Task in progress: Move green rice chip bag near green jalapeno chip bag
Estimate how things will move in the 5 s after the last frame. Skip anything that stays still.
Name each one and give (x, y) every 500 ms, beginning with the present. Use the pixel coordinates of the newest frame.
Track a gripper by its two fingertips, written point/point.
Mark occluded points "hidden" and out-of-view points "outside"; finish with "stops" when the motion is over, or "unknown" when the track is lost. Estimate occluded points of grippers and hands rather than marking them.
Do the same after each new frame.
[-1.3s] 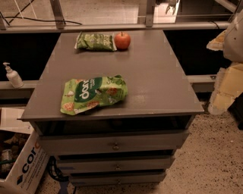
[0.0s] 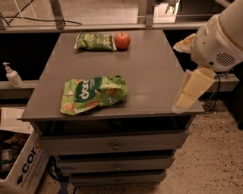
green rice chip bag: (93, 94) (93, 94) (93, 94) (93, 94) (93, 94) (93, 94) (93, 94) (93, 94) (92, 94) (93, 88) (98, 75)
robot gripper: (177, 110)/(174, 47) (154, 118)/(154, 54) (146, 121)/(148, 57) (140, 120)/(144, 58) (126, 118)/(133, 59) (112, 116)/(122, 60) (101, 114)/(113, 63) (95, 110)/(106, 67) (91, 103)/(98, 75) (94, 91)/(99, 74) (100, 77)/(105, 63)

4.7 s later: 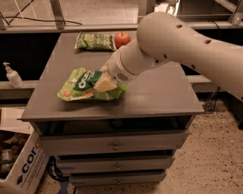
green rice chip bag: (93, 86) (101, 69) (104, 64) (107, 62) (114, 62) (117, 59) (120, 55) (119, 54) (118, 53) (118, 52) (115, 51)
robot gripper: (95, 88)/(99, 74) (103, 72)/(107, 58) (106, 66)/(110, 53) (108, 65)/(112, 51) (114, 64)/(117, 51) (116, 60)/(119, 48) (119, 57)/(121, 46) (118, 56)/(120, 45) (118, 56)/(120, 45) (116, 59)/(119, 43) (114, 68)/(117, 37)

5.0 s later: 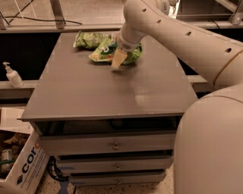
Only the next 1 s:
robot gripper: (114, 68)/(117, 37) (113, 71)/(118, 37) (116, 72)/(124, 38)

